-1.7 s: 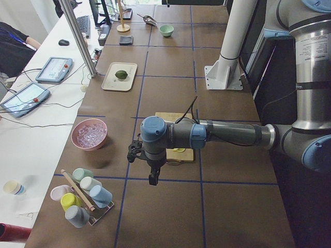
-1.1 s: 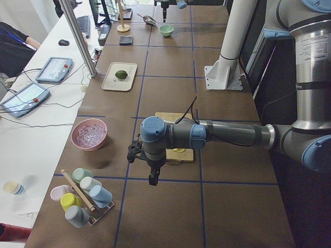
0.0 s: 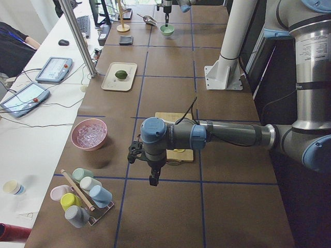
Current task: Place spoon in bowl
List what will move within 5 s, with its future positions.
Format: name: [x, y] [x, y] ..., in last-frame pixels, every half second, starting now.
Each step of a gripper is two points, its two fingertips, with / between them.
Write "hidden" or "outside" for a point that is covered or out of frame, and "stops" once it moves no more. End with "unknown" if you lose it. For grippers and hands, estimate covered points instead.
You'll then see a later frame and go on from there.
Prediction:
light green bowl: [167, 30] [165, 29] [163, 50] [163, 65] [164, 70] stops
robot's left gripper: [156, 183]/[161, 164] [157, 183]/[161, 165] [157, 184]/[162, 165] [156, 183]/[161, 164] [156, 183]/[161, 164] [156, 183]/[161, 164] [156, 182]/[160, 164] [150, 178]/[156, 159] [141, 171]/[148, 154] [139, 162]/[148, 145] [148, 139]/[155, 124]
robot's right gripper: [167, 28]/[167, 28] [163, 29]/[163, 29] [162, 48]/[162, 48] [168, 66]/[168, 65] [169, 70]/[169, 69] [167, 70]/[169, 67] [157, 56]/[161, 51] [151, 31]/[152, 26] [159, 12]/[158, 8] [171, 3]/outside [172, 3]/outside

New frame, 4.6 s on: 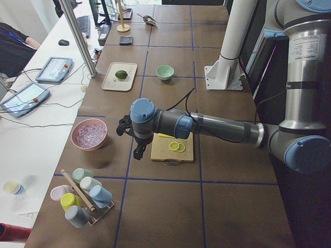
white spoon: hidden hidden [169, 122] [169, 122] [169, 122] [169, 122] [169, 122] [169, 122] [169, 122] [168, 119] [167, 109]
robot's left gripper: [141, 158]/[149, 141] [151, 135]/[156, 121] [161, 124]/[165, 112] [161, 122]/[164, 112] [161, 125]/[164, 116] [164, 126]/[166, 118] [165, 126]/[167, 118] [166, 125]/[167, 120] [166, 126]/[168, 121] [167, 124]/[167, 122] [166, 113]/[167, 112]

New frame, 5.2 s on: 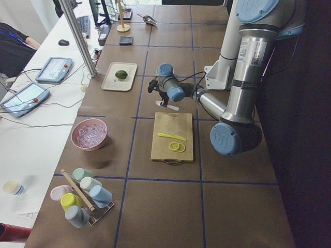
white spoon: [167, 106] [168, 95] [168, 84] [169, 74] hidden hidden hidden [169, 73] stops
robot's left gripper: [166, 105]/[167, 104] [167, 83]/[168, 82] [168, 71]/[168, 70] [166, 72]/[169, 64] [163, 80]/[168, 71] [157, 96]/[164, 87] [150, 123]/[156, 110] [162, 159]/[164, 143] [162, 167]/[165, 150] stops

